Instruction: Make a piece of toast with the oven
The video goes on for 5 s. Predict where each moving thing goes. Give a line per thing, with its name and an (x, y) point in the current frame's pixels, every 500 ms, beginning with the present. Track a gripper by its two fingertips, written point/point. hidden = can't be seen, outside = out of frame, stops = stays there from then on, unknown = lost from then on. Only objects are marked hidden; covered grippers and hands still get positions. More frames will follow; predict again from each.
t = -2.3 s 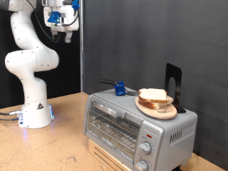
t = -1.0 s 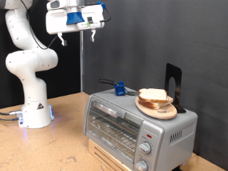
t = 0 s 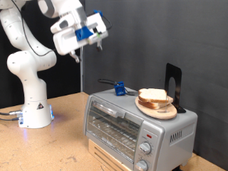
glass toaster oven door: (112, 128) (112, 128) (112, 128) (112, 128) (112, 128) (111, 129) (112, 128) (112, 128) (112, 128) (111, 129) (107, 131)
gripper: (81, 61)/(98, 52) (83, 80)/(101, 72) (83, 90)/(101, 82) (82, 93)/(98, 82) (82, 106)/(99, 97) (79, 113)/(95, 103) (62, 120)/(80, 112) (71, 110)/(88, 99) (80, 109)/(97, 99) (84, 115)/(101, 105) (70, 119)/(89, 110)

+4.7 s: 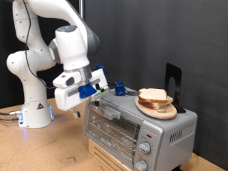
glass toaster oven door: (110, 129) (105, 132) (101, 136) (97, 140) (94, 145) (91, 151) (90, 156) (89, 160) stops
gripper: (79, 116)/(97, 106) (66, 121)/(85, 112) (53, 127)/(74, 119) (48, 133)/(70, 124) (46, 141)/(70, 133) (41, 154)/(66, 147) (38, 167)/(63, 159) outside/(64, 164) (35, 170)/(58, 163) (43, 157)/(65, 147) (57, 145)/(75, 130)

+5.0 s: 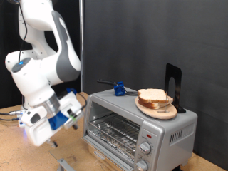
gripper: (57, 145)/(75, 130) (64, 118)/(79, 100) (58, 102)/(74, 85) (67, 98)/(81, 81) (91, 80)/(98, 66) (98, 73)/(102, 63) (106, 62)/(106, 57) (107, 62)/(108, 57) (112, 71)/(112, 66) (114, 81)/(114, 76) (115, 88)/(115, 82)

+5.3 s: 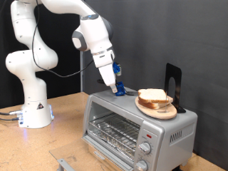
spatula with blue grip block: (122, 89) (122, 89) (122, 89) (122, 89) (122, 88) (122, 88) (121, 87) (126, 77) (119, 77) (113, 76) (104, 78)
gripper: (115, 91)/(115, 84) (120, 89)/(119, 82) (120, 89)/(120, 83) (120, 91)/(120, 84) (120, 91)/(120, 83) (119, 91)/(118, 84) (119, 90)/(118, 85) (123, 80)/(122, 76) (122, 78)/(122, 73) (110, 78)/(112, 72) (97, 81)/(101, 75)

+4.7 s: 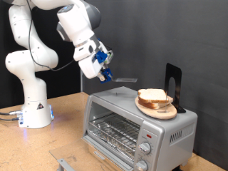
spatula with blue grip block: (110, 76) (100, 79) (93, 79) (93, 83) (93, 86) (95, 90) (101, 93) (107, 92) (110, 90) (112, 89) (113, 87)
gripper: (104, 79)/(107, 73) (92, 82)/(97, 76) (84, 82)/(89, 77) (84, 81)/(89, 76) (83, 86)/(88, 79) (86, 93)/(91, 86) (92, 94)/(97, 87) (99, 94)/(103, 87) (102, 92)/(106, 85) (104, 90)/(108, 84) (105, 89)/(108, 83)

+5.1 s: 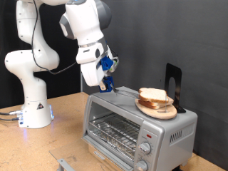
spatula with blue grip block: (113, 87) (114, 84) (114, 85) (117, 85) (121, 87) (127, 88) (132, 88) (134, 89) (135, 90) stops
slice of white bread: (154, 95) (154, 94) (154, 95) (156, 95) (157, 95) (158, 95) (160, 95) stops
gripper: (105, 88)/(108, 82) (105, 86)/(109, 80) (106, 86)/(109, 80) (109, 87)/(113, 81) (114, 89)/(117, 83) (121, 89)/(124, 82) (126, 89)/(128, 83) (128, 91)/(131, 85) (129, 92)/(131, 85) (130, 92)/(131, 85) (131, 92)/(134, 85)

